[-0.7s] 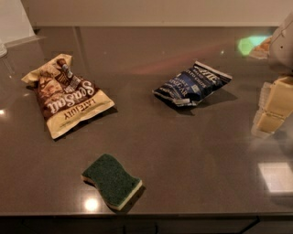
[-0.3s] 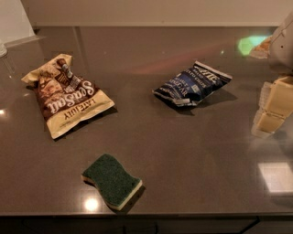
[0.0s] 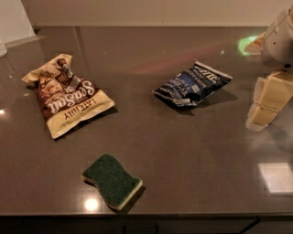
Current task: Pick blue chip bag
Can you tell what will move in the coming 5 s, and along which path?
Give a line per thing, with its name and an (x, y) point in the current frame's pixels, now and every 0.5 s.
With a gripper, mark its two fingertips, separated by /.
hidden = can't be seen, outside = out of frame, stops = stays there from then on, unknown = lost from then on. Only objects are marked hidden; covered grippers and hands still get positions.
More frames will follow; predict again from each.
blue chip bag: (192, 85) (192, 85) (192, 85) (192, 85) (192, 85) (192, 86) (192, 88) (194, 89) (199, 79) (203, 63) (204, 48)
robot gripper: (253, 128)/(245, 50) (242, 116)/(233, 45) (230, 109)/(218, 45) (217, 106)/(203, 49) (208, 105)/(193, 53) (202, 105)/(187, 59) (199, 100)/(187, 68) (199, 94)/(190, 74) (203, 84)/(196, 63) (207, 67)/(201, 46) (208, 53)/(203, 31)

